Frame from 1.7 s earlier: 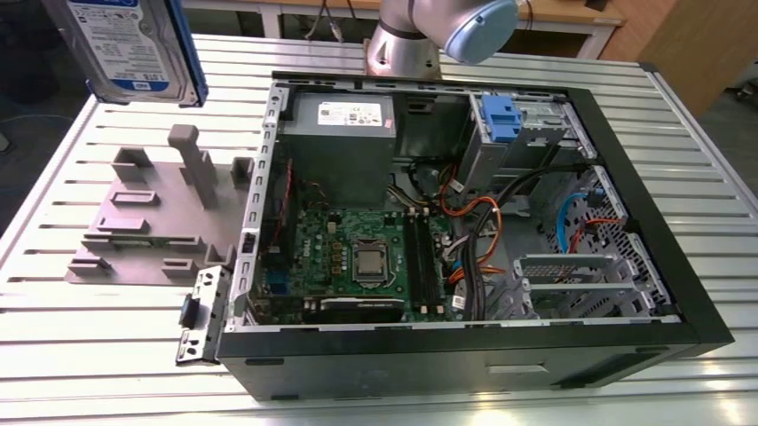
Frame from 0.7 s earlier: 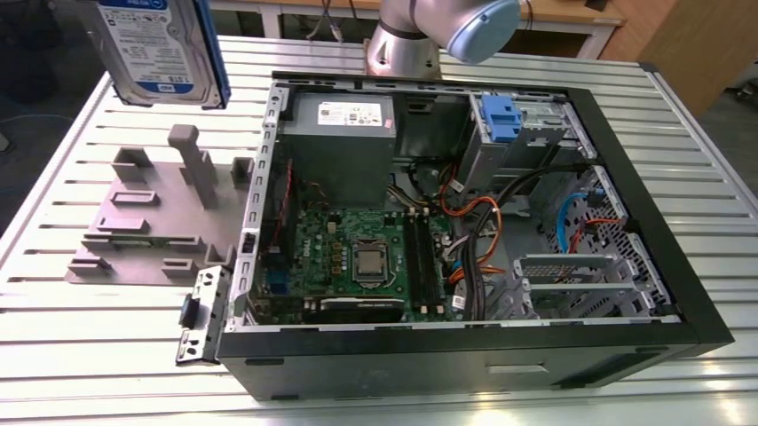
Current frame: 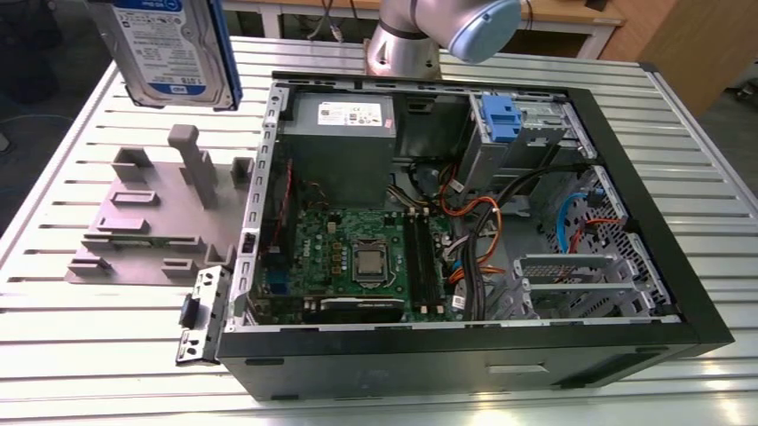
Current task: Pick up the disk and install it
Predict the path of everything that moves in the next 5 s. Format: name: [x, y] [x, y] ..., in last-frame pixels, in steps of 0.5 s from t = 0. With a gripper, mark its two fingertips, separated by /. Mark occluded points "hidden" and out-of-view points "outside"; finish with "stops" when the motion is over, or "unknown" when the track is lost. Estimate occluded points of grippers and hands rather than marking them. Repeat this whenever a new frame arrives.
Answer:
hard disk in blue caddy: [172, 38] [179, 39] [188, 39] [197, 40] [204, 41] [211, 43] [213, 46] [213, 52] [228, 56] [245, 59] [262, 60]
gripper: outside/[109, 2] outside/[119, 3] outside/[129, 4] outside/[139, 5] outside/[148, 6] outside/[156, 6] outside/[158, 9] [168, 2]/[157, 17] [185, 6]/[175, 22] [204, 9]/[195, 25] [222, 11]/[214, 27]

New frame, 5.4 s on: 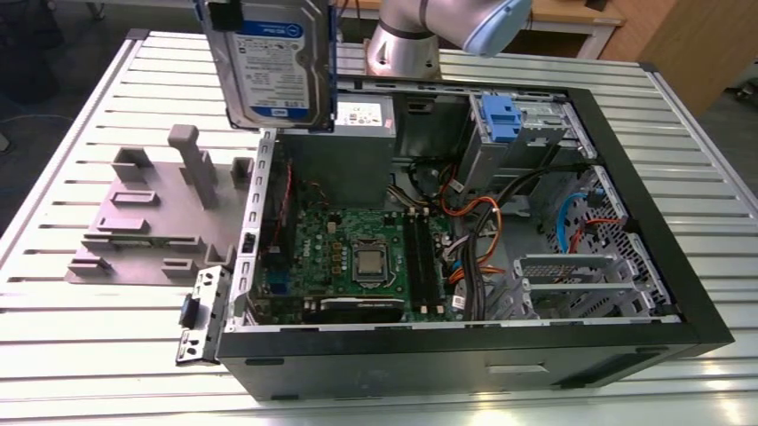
hard disk in blue caddy: [276, 62] [294, 63] [310, 63] [325, 64] [340, 65] [350, 66] [359, 68] [368, 69] [377, 70] [386, 72] [394, 74]
gripper: [237, 13]/[230, 28] [256, 14]/[250, 30] [273, 15]/[268, 31] [290, 16]/[285, 32] [304, 17]/[301, 33] [319, 18]/[316, 34] [333, 19]/[331, 35] [343, 21]/[342, 36] [348, 24]/[346, 40] [351, 29]/[349, 45] [360, 31]/[359, 47]

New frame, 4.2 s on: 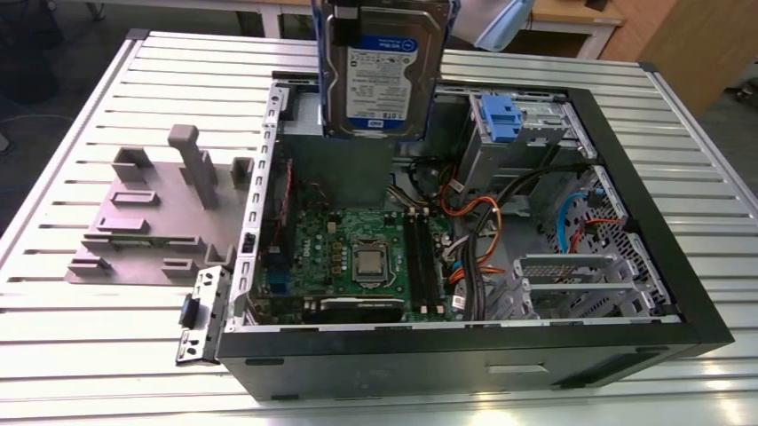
hard disk in blue caddy: [380, 71] [389, 73] [398, 74] [407, 76] [413, 77] [417, 79] [420, 80] [423, 82] stops
gripper: [349, 26]/[347, 42] [354, 30]/[353, 47] [364, 31]/[364, 48] [375, 32]/[374, 49] [384, 34]/[384, 50] [388, 37]/[388, 54] [390, 37]/[390, 55] [393, 38]/[393, 56] [396, 40]/[396, 58] stops

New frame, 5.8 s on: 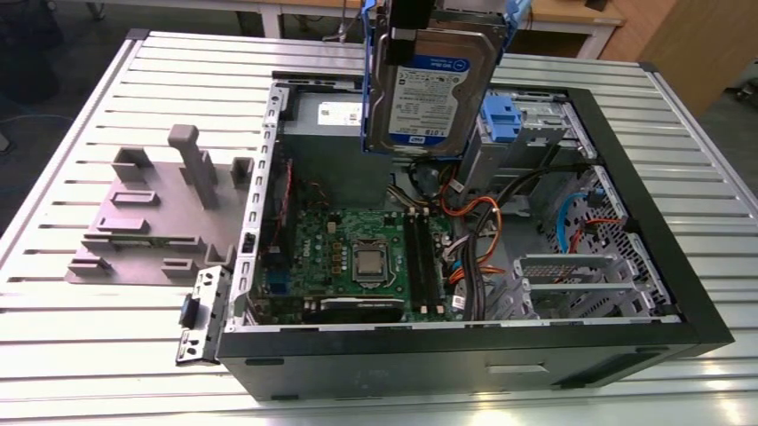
hard disk in blue caddy: [428, 86] [428, 86] [428, 88] [429, 92] [432, 96] [437, 99] [442, 100] [447, 101] [450, 103] [451, 106] [453, 112]
gripper: [398, 43]/[398, 61] [398, 43]/[398, 61] [398, 44]/[399, 63] [398, 48]/[399, 67] [399, 54]/[400, 73] [405, 55]/[406, 74] [416, 56]/[418, 75] [419, 57]/[421, 76] [420, 59]/[422, 78] [421, 62]/[423, 82] [423, 68]/[425, 87]

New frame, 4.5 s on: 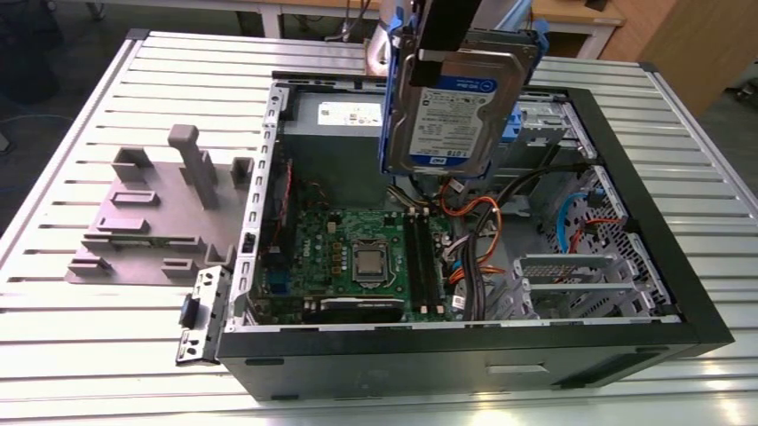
hard disk in blue caddy: [451, 106] [453, 112] [456, 119] [458, 126] [459, 133] [467, 139] [481, 142] [492, 144] [501, 147] [507, 151] [509, 152]
gripper: [421, 62]/[423, 82] [423, 68]/[425, 87] [424, 74]/[427, 94] [426, 81]/[429, 102] [428, 88]/[431, 110] [432, 95]/[435, 118] [448, 98]/[452, 121] [463, 99]/[468, 122] [469, 103]/[474, 126] [474, 108]/[480, 132] [476, 109]/[482, 133]

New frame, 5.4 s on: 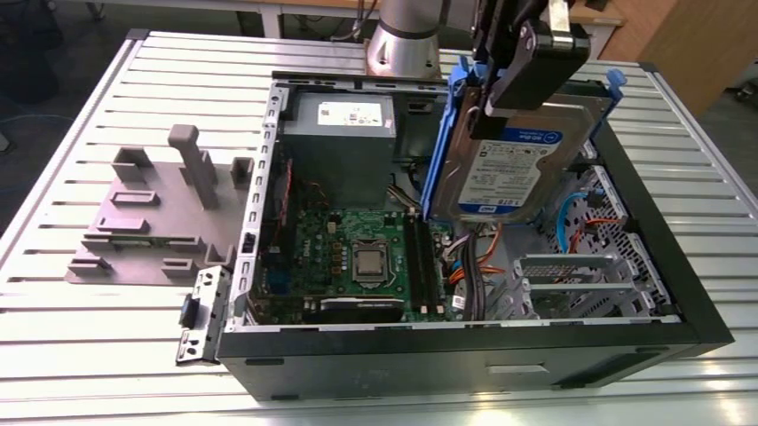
hard disk in blue caddy: [510, 153] [518, 155] [523, 161] [527, 169] [533, 172] [541, 174] [550, 175] [561, 177] [568, 179] [572, 181] [577, 183]
gripper: [478, 110]/[484, 133] [487, 112]/[494, 136] [490, 118]/[497, 142] [493, 127]/[499, 152] [498, 130]/[505, 155] [508, 132]/[516, 157] [520, 134]/[528, 158] [531, 135]/[540, 160] [540, 137]/[550, 162] [545, 141]/[554, 166] [548, 144]/[558, 169]

